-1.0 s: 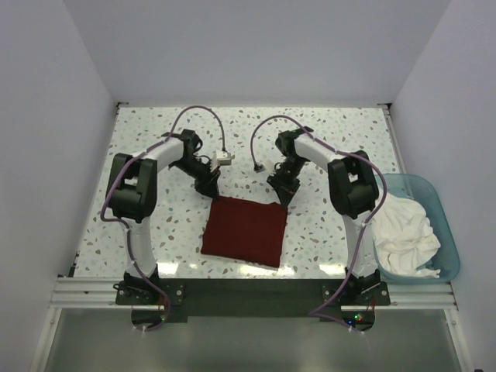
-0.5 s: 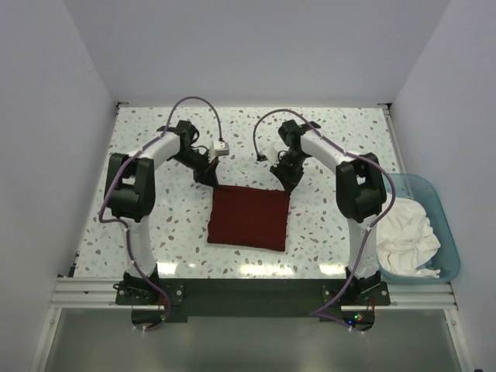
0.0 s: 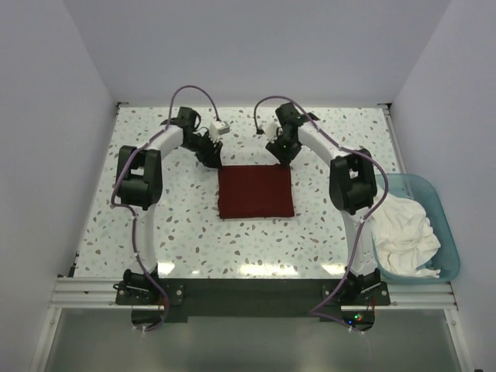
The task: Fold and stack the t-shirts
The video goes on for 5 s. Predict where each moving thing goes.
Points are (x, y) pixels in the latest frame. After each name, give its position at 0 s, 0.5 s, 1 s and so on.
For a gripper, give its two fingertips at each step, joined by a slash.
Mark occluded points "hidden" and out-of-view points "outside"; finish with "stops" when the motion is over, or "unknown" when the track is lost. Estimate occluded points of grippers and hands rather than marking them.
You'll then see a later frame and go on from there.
folded dark red t-shirt: (256, 191) (256, 191) (256, 192) (256, 194) (256, 193) (256, 188) (256, 183) (258, 181) (292, 161) (333, 150) (350, 149)
robot's left gripper: (218, 162)/(222, 168) (232, 170)/(239, 181) (243, 213)/(249, 211) (231, 214)/(234, 208) (230, 170)/(237, 172) (232, 167)/(239, 165) (182, 130)/(202, 134) (158, 132)/(182, 136) (158, 132)/(182, 137) (159, 130)/(182, 136) (163, 130)/(185, 135)
robot's right gripper: (284, 165)/(288, 159) (259, 181)/(272, 173) (256, 213)/(267, 217) (269, 213)/(277, 221) (266, 172)/(276, 174) (266, 168)/(277, 170) (265, 161)/(285, 148) (240, 203)/(258, 187) (279, 177)/(298, 166) (323, 169)/(340, 157) (342, 168)/(358, 156)

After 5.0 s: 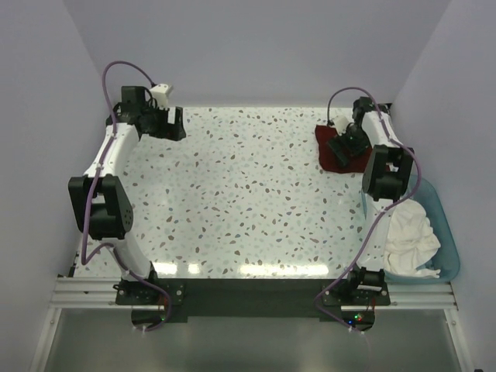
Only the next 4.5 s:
folded dark red t-shirt: (350, 149) (356, 145) (357, 142) (357, 141) (357, 141) (356, 137) (354, 129) stops
robot's left gripper: (162, 130)/(185, 135) (163, 130)/(186, 135) (164, 130)/(186, 135) (164, 132)/(187, 136) (164, 130)/(186, 135) (164, 130)/(186, 135) (165, 132)/(187, 137) (166, 116)/(188, 122) (166, 128)/(188, 133) (161, 157)/(184, 165)
robot's right gripper: (341, 168)/(358, 156) (348, 164)/(364, 151) (350, 154)/(369, 142) (350, 168)/(371, 161) (348, 175)/(370, 171) (347, 164)/(368, 160) (345, 154)/(366, 151) (348, 152)/(370, 148) (344, 174)/(367, 168) (351, 173)/(378, 165)

